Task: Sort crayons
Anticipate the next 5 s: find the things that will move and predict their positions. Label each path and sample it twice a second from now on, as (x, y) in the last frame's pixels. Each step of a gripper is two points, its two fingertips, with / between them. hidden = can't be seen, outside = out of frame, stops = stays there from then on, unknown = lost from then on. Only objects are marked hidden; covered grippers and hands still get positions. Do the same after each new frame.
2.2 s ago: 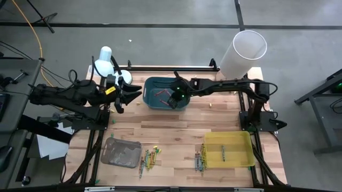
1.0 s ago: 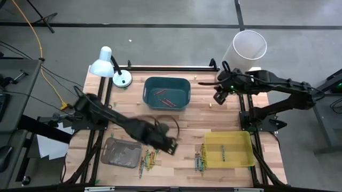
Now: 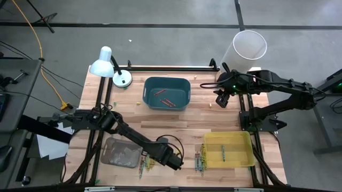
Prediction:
yellow crayon: hidden hidden hidden hidden hidden hidden hidden hidden hidden (151, 103) (148, 111)
robot's left gripper: (157, 154)/(161, 155) (154, 157)/(158, 158) (154, 157)/(159, 158) (152, 156)/(156, 157) (152, 154)/(157, 155) (150, 152)/(155, 153) (150, 154)/(154, 155) (154, 155)/(154, 155) (159, 132)/(159, 132) (151, 104)/(151, 104) (149, 110)/(149, 110)
robot's right gripper: (214, 92)/(217, 87) (214, 92)/(217, 87) (214, 92)/(217, 87) (214, 92)/(217, 87) (214, 92)/(217, 87) (214, 92)/(217, 87) (214, 92)/(217, 87) (215, 92)/(217, 87) (213, 93)/(216, 87) (200, 102)/(200, 96) (195, 98)/(196, 92)

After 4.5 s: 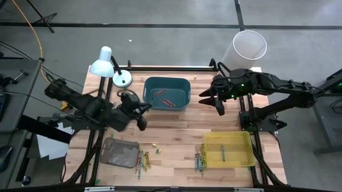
yellow crayon: (151, 103) (147, 112) hidden hidden hidden (122, 149) stops
robot's left gripper: (152, 105)/(152, 105) (149, 112)/(149, 112) (120, 148)/(120, 148) (120, 152)/(120, 152) (120, 147)/(119, 149) (117, 147)/(116, 156) (131, 113)/(133, 121) stops
robot's right gripper: (199, 101)/(199, 96) (195, 98)/(196, 93) (195, 106)/(195, 100) (187, 109)/(188, 104) (181, 114)/(182, 109) (183, 121)/(184, 116) (190, 154)/(193, 150) (193, 167)/(198, 165) (186, 164)/(190, 161) (192, 164)/(196, 162) (193, 162)/(197, 160)

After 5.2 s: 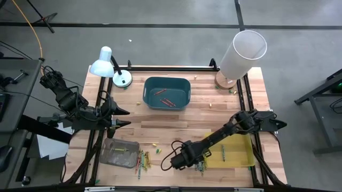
blue crayon: (196, 162) hidden hidden hidden (186, 120) (191, 118) (213, 131) hidden hidden hidden (232, 150)
robot's left gripper: (130, 114)/(131, 122) (130, 114)/(131, 122) (127, 111)/(127, 119) (129, 99)/(129, 108) (146, 107)/(146, 115) (148, 100)/(148, 108) (149, 97)/(149, 104) (149, 97)/(150, 105) (149, 97)/(150, 105) (148, 100)/(148, 107) (148, 100)/(148, 107)
robot's right gripper: (192, 162)/(196, 160) (192, 162)/(196, 160) (185, 157)/(185, 157) (184, 121)/(184, 121) (185, 126)/(185, 126) (192, 116)/(192, 116) (212, 132)/(212, 132) (231, 148)/(231, 148) (232, 149)/(234, 148) (220, 146)/(223, 143) (190, 152)/(193, 147)

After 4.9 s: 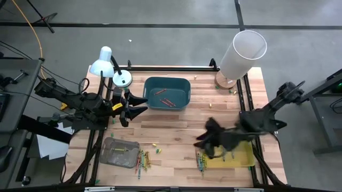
red crayon: (198, 161) (198, 161) (198, 161) (197, 160) (191, 154) (174, 129) (171, 114) (170, 105) (169, 98) (170, 99) (172, 100)
blue crayon: (199, 161) (199, 161) (199, 161) (199, 161) (198, 159) (187, 160) (174, 161) (166, 162) (160, 162) stops
yellow crayon: (203, 151) (203, 151) (203, 151) (203, 151) (200, 144) (200, 134) stops
yellow crayon: (204, 155) (204, 155) (204, 155) (204, 155) (201, 146) (198, 137) stops
yellow crayon: (202, 153) (202, 153) (202, 153) (202, 153) hidden hidden (176, 111) (175, 112) stops
robot's left gripper: (148, 100)/(148, 107) (148, 102)/(147, 110) (148, 104)/(146, 112) (148, 104)/(146, 112) (142, 99)/(140, 108) (136, 95)/(134, 102) (147, 102)/(147, 109) stops
robot's right gripper: (193, 144)/(195, 139) (194, 156)/(198, 151) (194, 155)/(198, 151) (193, 156)/(195, 154) (189, 148)/(189, 148) (168, 125)/(168, 125) (171, 109)/(171, 109) (173, 109)/(173, 109) (169, 89)/(169, 89) (168, 92)/(170, 91) (171, 93)/(176, 89)

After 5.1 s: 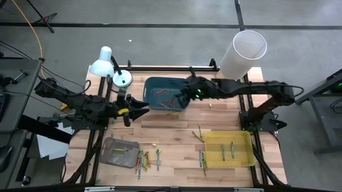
red crayon: (172, 100) (180, 102) (177, 102) stops
blue crayon: (158, 162) (158, 162) hidden hidden hidden (165, 133) (167, 130) (170, 127) (178, 126) hidden hidden
robot's left gripper: (150, 105)/(150, 110) (153, 136)/(159, 140) (155, 157)/(162, 159) (155, 160)/(162, 162) (158, 157)/(158, 157) (162, 128)/(162, 128) (171, 131)/(171, 131) (172, 128)/(172, 128) (165, 120)/(165, 123) (142, 100)/(144, 105) (144, 104)/(146, 109)
robot's right gripper: (176, 96)/(181, 91) (199, 104)/(205, 99) (203, 104)/(209, 98) (203, 103)/(209, 98) (203, 104)/(208, 98) (189, 129)/(191, 121) (167, 130)/(169, 122) (167, 126)/(168, 123) (177, 123)/(177, 123) (215, 141)/(215, 141) (221, 144)/(222, 144)

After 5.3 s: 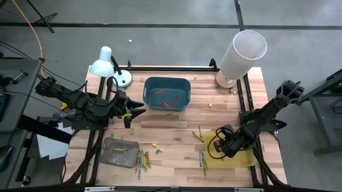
yellow crayon: (200, 132) (200, 132) (200, 132) hidden hidden hidden (164, 123) (143, 137) (127, 148) (130, 152) (132, 157)
robot's left gripper: (144, 105)/(146, 110) (144, 105)/(146, 110) (144, 105)/(146, 110) (144, 105)/(146, 110) (142, 101)/(144, 106) (135, 91)/(137, 95) (136, 92)/(138, 96) (129, 85)/(129, 89) (129, 85)/(129, 89) (129, 85)/(129, 90) (131, 88)/(131, 92)
robot's right gripper: (221, 146)/(225, 145) (204, 133)/(210, 130) (198, 126)/(205, 123) (198, 128)/(203, 126) (197, 124)/(197, 124) (176, 114)/(176, 114) (168, 117)/(168, 117) (139, 136)/(139, 136) (125, 146)/(125, 146) (129, 149)/(129, 142) (174, 130)/(175, 123)

